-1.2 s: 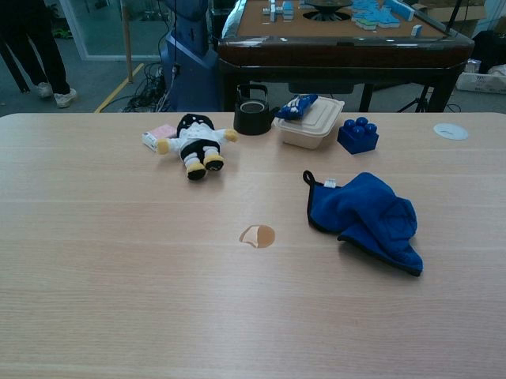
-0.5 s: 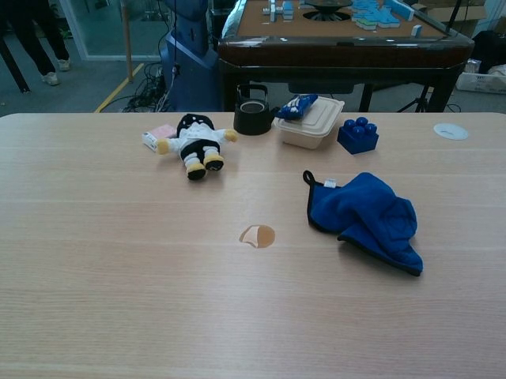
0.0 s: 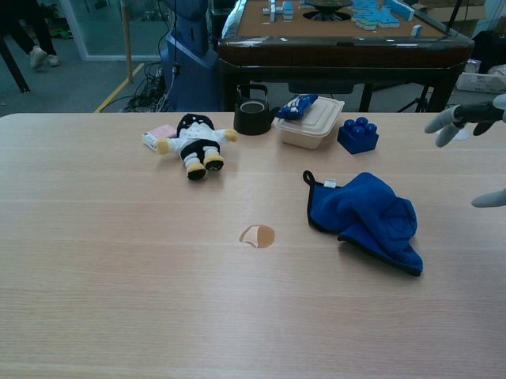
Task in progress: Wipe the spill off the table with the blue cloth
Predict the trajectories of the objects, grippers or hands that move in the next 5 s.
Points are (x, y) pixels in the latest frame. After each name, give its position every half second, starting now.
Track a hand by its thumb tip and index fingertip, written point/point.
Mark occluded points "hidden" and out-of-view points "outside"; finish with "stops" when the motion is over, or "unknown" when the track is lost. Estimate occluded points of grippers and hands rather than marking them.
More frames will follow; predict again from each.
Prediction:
blue cloth with black trim: (368, 219) (368, 219) (370, 220) (351, 193) (305, 159) (236, 186) (247, 231) (268, 240) (289, 233) (271, 263) (301, 247)
five-fingered robot hand: (473, 203)/(426, 131) (414, 223)/(374, 160) (385, 231)/(360, 185) (351, 198)/(338, 161) (299, 155)/(292, 114) (232, 178)/(224, 137) (246, 228)/(233, 193) (272, 242)/(255, 209) (294, 234)/(277, 201) (280, 274)/(257, 237) (310, 261)/(289, 225)

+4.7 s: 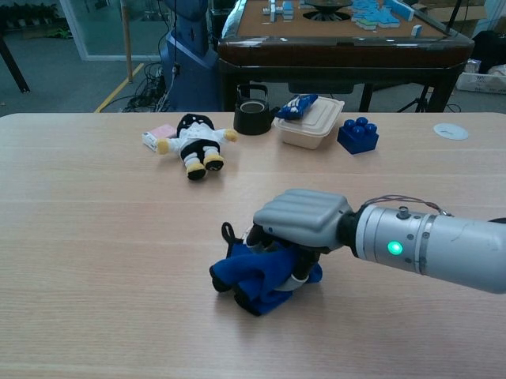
blue cloth with black trim: (264, 272) (326, 231) (312, 218) (251, 248) (274, 231) (306, 204) (266, 230) (258, 242) (297, 218) (325, 174) (333, 163)
five-fingered robot hand: (274, 288)/(249, 249) (334, 243)/(315, 209) (314, 228)/(300, 194) (255, 262)/(236, 225) (275, 240)/(259, 207) (304, 209)/(291, 179) (264, 243)/(249, 209) (260, 253)/(243, 219) (297, 223)/(283, 191) (323, 172)/(315, 137) (355, 145)/(341, 105)

